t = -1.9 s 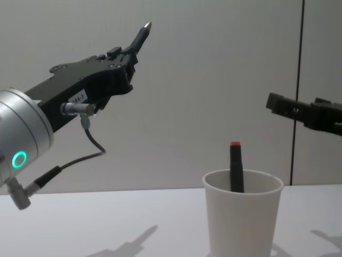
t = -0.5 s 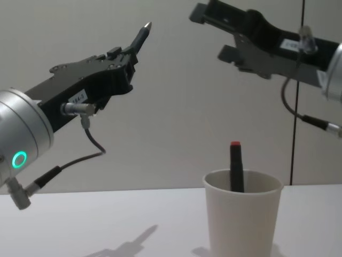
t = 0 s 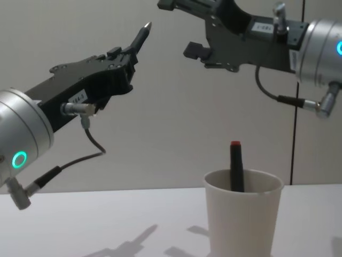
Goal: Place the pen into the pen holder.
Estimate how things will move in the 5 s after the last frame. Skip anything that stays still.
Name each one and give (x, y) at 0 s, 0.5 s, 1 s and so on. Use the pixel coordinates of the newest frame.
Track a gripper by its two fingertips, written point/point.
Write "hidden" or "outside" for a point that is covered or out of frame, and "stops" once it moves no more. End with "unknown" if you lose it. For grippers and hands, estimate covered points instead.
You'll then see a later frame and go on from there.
right gripper: (164, 3)/(190, 51) (150, 3)/(177, 52) (139, 9)/(167, 57) (127, 15)/(156, 62) (118, 20)/(147, 66) (113, 26)/(141, 65) (111, 33)/(134, 62) (117, 41)/(127, 52) (119, 42)/(126, 52) stops

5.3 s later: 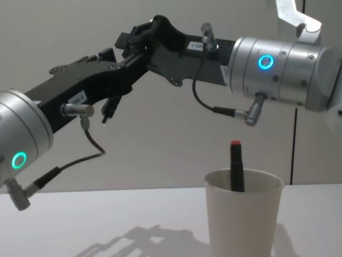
black pen with silver tip: (128, 73) (129, 67) (145, 36) (167, 0) hidden (266, 17) (295, 48) (310, 63) (310, 66) (279, 74) (246, 109)
left gripper: (108, 52)/(140, 50) (98, 53)/(149, 50) (97, 54)/(154, 50) (96, 54)/(153, 50) (95, 54)/(152, 50) (78, 48)/(136, 47) (44, 34)/(103, 38) (21, 23)/(80, 30) (5, 15)/(64, 24) (3, 14)/(62, 23) (3, 14)/(62, 22)
right gripper: (121, 41)/(128, 51) (122, 36)/(129, 46) (123, 29)/(130, 39) outside outside outside (280, 9)/(289, 6) (292, 24)/(303, 22) (292, 28)/(304, 27) (259, 44)/(270, 41) (224, 80)/(236, 74)

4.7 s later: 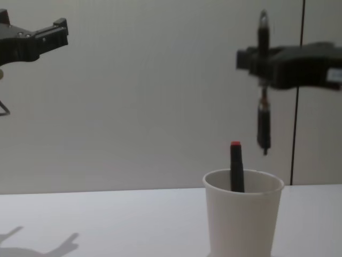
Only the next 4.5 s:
black pen with silver tip: (264, 84) (234, 126) (232, 200) stops
black marker with red end: (238, 197) (238, 197) (248, 197) stops
left gripper: (3, 14)/(62, 22) (3, 14)/(61, 22) (3, 14)/(61, 22) (3, 14)/(61, 22) (12, 22)/(70, 31) (58, 61)/(112, 73) (98, 96)/(150, 110) (118, 112)/(168, 127) stops
right gripper: (242, 59)/(252, 55) (213, 93)/(224, 87) (194, 105)/(224, 90) (201, 93)/(246, 72) (241, 59)/(290, 37) outside outside outside (321, 114)/(341, 111) (300, 140)/(341, 138)

